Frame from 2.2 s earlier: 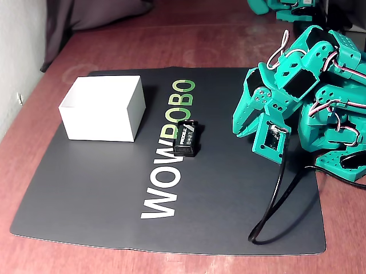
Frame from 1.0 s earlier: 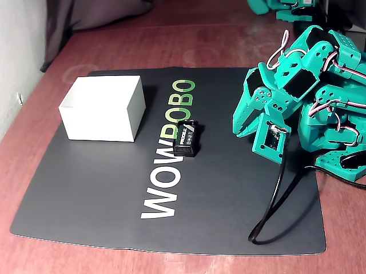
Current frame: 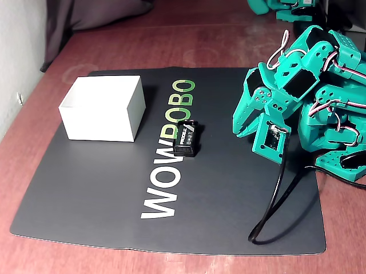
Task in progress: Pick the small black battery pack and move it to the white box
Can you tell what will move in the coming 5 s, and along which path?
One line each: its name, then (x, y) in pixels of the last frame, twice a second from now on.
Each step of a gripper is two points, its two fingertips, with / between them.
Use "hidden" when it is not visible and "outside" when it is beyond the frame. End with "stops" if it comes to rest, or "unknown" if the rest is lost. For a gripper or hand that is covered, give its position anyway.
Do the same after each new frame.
gripper: (235, 133)/(235, 133) (235, 133)/(235, 133) (235, 133)/(235, 133) (235, 133)/(235, 133) (235, 133)/(235, 133) (235, 133)/(235, 133) (235, 135)/(235, 135) (235, 135)/(235, 135) (216, 106)/(215, 106) (176, 94)/(175, 94) (194, 114)/(183, 113)

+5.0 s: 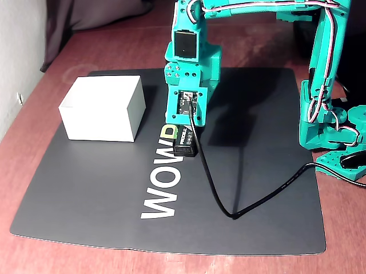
small black battery pack: (186, 138) (186, 138) (186, 138) hidden hidden hidden hidden hidden hidden hidden (70, 45)
gripper: (194, 114)/(183, 113) (197, 123)/(173, 121) (195, 136)/(171, 135) (201, 143)/(178, 143) (198, 150)/(174, 150) (197, 150)/(174, 150) (200, 150)/(186, 151) (200, 151)/(188, 150) (199, 145)/(187, 144) (157, 103)/(144, 103) (74, 32)/(64, 28)

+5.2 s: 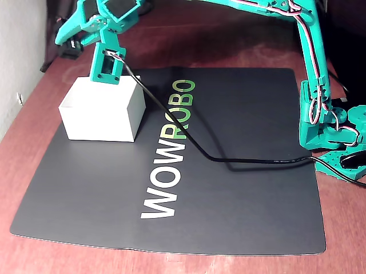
small black battery pack: (70, 45) (79, 76) (96, 93) hidden hidden hidden hidden hidden hidden hidden hidden
gripper: (72, 45)/(61, 42) (85, 79)/(79, 85) (103, 97)/(98, 103) (106, 98)/(101, 105) (110, 107)/(105, 113) (108, 104)/(102, 113) (88, 61)/(74, 60) (156, 52)/(139, 44) (213, 108)/(197, 99) (224, 122)/(210, 112) (228, 134)/(225, 132)

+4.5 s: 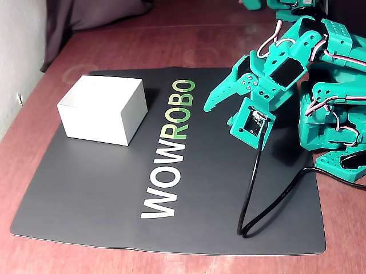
gripper: (224, 122)/(210, 112) (228, 134)/(225, 132) (229, 136)/(229, 136) stops

